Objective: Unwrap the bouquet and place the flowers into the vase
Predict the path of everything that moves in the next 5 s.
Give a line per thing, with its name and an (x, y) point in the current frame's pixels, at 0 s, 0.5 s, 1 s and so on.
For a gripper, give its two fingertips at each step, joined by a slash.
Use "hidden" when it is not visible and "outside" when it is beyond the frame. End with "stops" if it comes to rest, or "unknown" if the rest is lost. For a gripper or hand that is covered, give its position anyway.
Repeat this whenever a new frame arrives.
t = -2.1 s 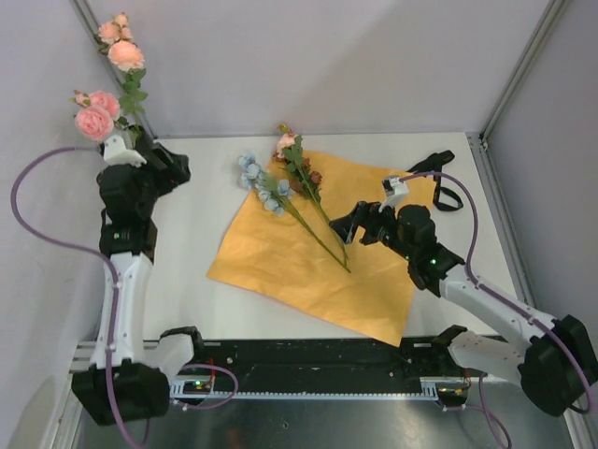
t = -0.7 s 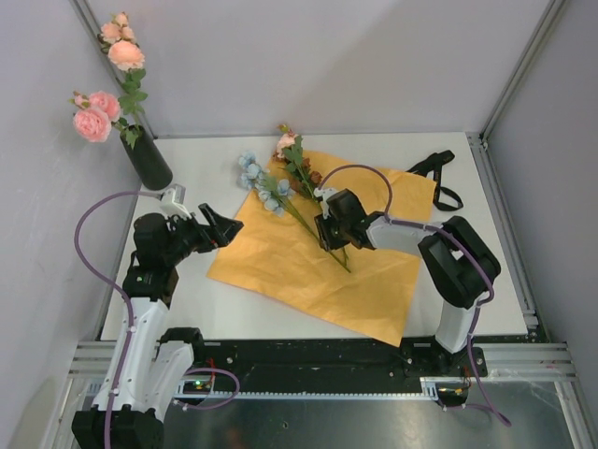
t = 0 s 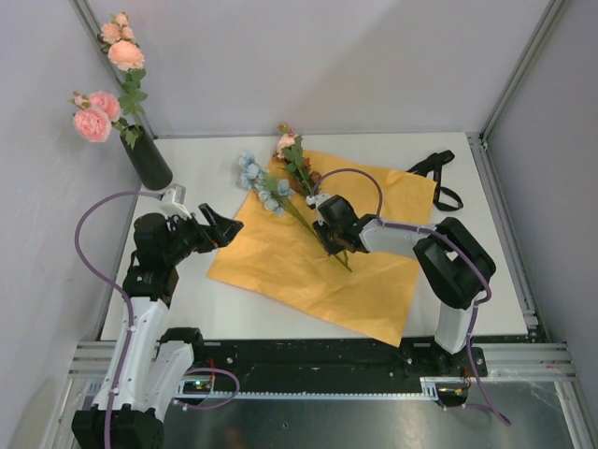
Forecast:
blue flower stem: (283, 201) (282, 199) (283, 192) (272, 185) (260, 179) (247, 178) (246, 177) (247, 174) (247, 154) (182, 83) (135, 59)
robot's left gripper: (220, 228)/(241, 223) (219, 230)/(241, 225) (224, 232)/(244, 225) (242, 222)/(261, 213) (266, 221)/(279, 210) (271, 206)/(275, 203) (270, 205)/(277, 199) (268, 205)/(272, 201) (263, 193)/(263, 193) (198, 127)/(198, 127) (144, 87)/(144, 87)
robot's right gripper: (326, 248)/(331, 245) (326, 246)/(327, 245) (322, 236)/(322, 236) (305, 226)/(305, 226) (300, 232)/(300, 232) (291, 240)/(291, 240) (291, 243)/(291, 243) (293, 243)/(293, 243) (288, 244)/(295, 242) (290, 245)/(305, 238) (296, 241)/(310, 237)

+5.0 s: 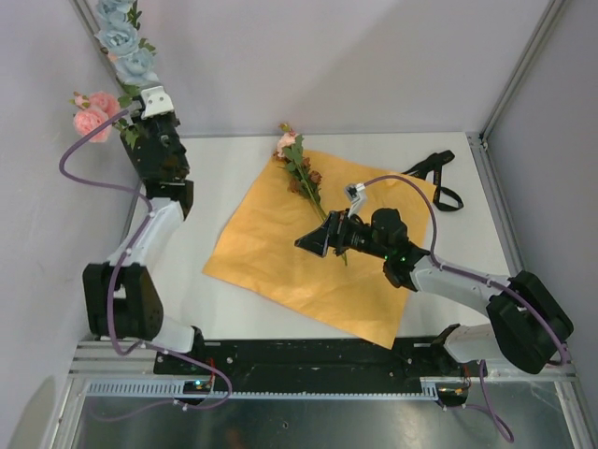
blue flower stem: (132, 58) (116, 53) (103, 55) (115, 75) (145, 102) (146, 103) (148, 103) (145, 108) (141, 113) stops
robot's left gripper: (144, 86)/(144, 86) (122, 74)/(122, 74) (105, 75)/(105, 75) (106, 100)/(121, 93) (103, 126)/(135, 113) (101, 123)/(136, 108) (85, 95)/(122, 79) (94, 112)/(132, 95) (143, 161)/(180, 152) (210, 223)/(239, 223) (212, 225)/(241, 227)
robot's right gripper: (296, 241)/(310, 237) (298, 234)/(311, 232) (298, 235)/(308, 236) (299, 233)/(307, 236) (304, 231)/(314, 231) (303, 244)/(317, 238) (305, 250)/(321, 242) (314, 244)/(335, 238) (325, 224)/(349, 220) (329, 223)/(338, 221) (327, 228)/(334, 226)

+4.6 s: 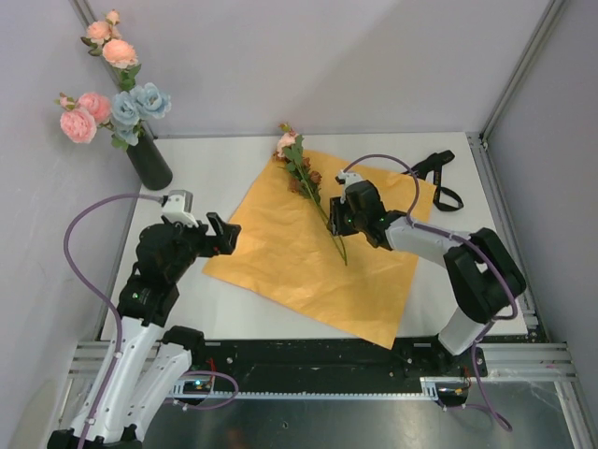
peach rose stem: (305, 180) (305, 180) (305, 180) (305, 177) (303, 171) (292, 156) (277, 153) (258, 158) (248, 160) (242, 146) (180, 77)
robot's left gripper: (209, 226)/(239, 226) (213, 226)/(242, 227) (214, 226)/(243, 228) (214, 226)/(243, 228) (217, 227)/(245, 228) (228, 210)/(253, 210) (247, 182)/(262, 183) (265, 179)/(271, 180) (263, 183)/(271, 185) (267, 185)/(267, 185) (203, 122)/(203, 122)
robot's right gripper: (329, 226)/(337, 224) (328, 230)/(334, 229) (328, 234)/(334, 232) (328, 233)/(328, 233) (324, 216)/(324, 216) (326, 214)/(326, 214) (304, 243)/(304, 243) (294, 256)/(294, 256) (294, 255)/(294, 255) (292, 258)/(293, 256) (289, 267)/(305, 244)

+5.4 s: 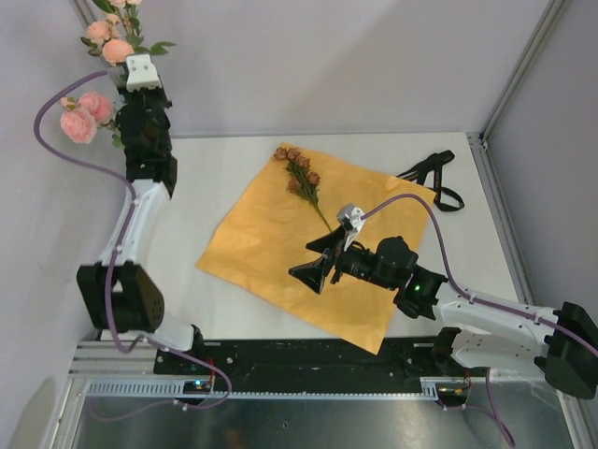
peach rose stem: (133, 33) (109, 25) (119, 43) (136, 67) (144, 79) stops
robot's left gripper: (143, 67)/(143, 67) (110, 44)/(110, 44) (119, 58)/(119, 58) (124, 103)/(148, 98) (117, 121)/(153, 110) (145, 169)/(178, 157) (213, 231)/(238, 228) (214, 236)/(239, 233) stops
robot's right gripper: (289, 269)/(306, 246) (295, 258)/(313, 238) (299, 257)/(316, 238) (300, 256)/(317, 238) (306, 248)/(325, 235) (322, 236)/(344, 233) (319, 216)/(333, 214) (326, 217)/(337, 215) (321, 216)/(329, 214) (321, 217)/(324, 216) (319, 206)/(319, 206)

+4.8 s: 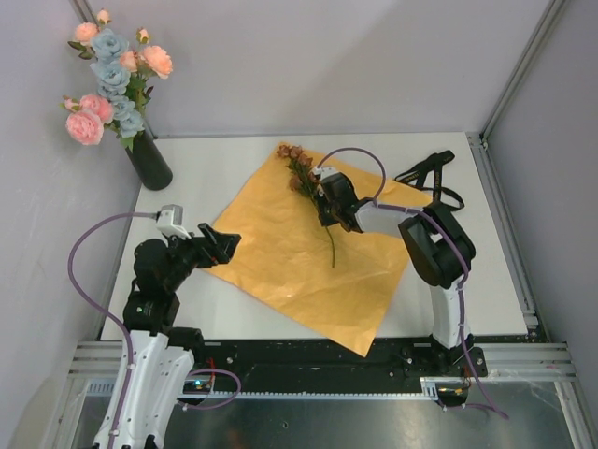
brown rose stem: (309, 191) (289, 197) (264, 205) (247, 210) (227, 190) (122, 104) (128, 80) (138, 58) (142, 52) (143, 58) (138, 66)
robot's left gripper: (214, 238)/(238, 235) (218, 239)/(242, 237) (245, 222)/(260, 226) (261, 222)/(262, 222) (245, 206)/(245, 206) (153, 128)/(153, 128) (125, 76)/(125, 76) (129, 63)/(129, 63) (136, 65)/(136, 65) (128, 70)/(128, 70) (137, 91)/(137, 91)
robot's right gripper: (322, 216)/(322, 216) (315, 204)/(315, 204) (283, 249)/(283, 249) (274, 258)/(274, 258) (275, 266)/(294, 245) (299, 269)/(320, 248) (309, 267)/(330, 246) (312, 264)/(335, 245) (317, 258)/(341, 242) stops

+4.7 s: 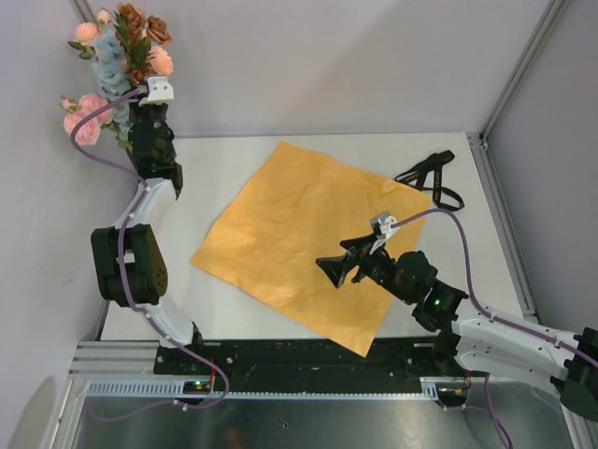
brown rose stem: (143, 61) (135, 70) (152, 90) (147, 108) (144, 114) (143, 108) (139, 115) (133, 120) (133, 120) (133, 120) (127, 120)
robot's left gripper: (134, 82)/(134, 82) (132, 93)/(137, 93) (125, 120)/(155, 115) (116, 125)/(153, 119) (114, 104)/(150, 98) (128, 112)/(151, 108) (121, 124)/(157, 116) (116, 140)/(156, 129) (124, 102)/(161, 94) (132, 122)/(164, 112) (95, 117)/(137, 104)

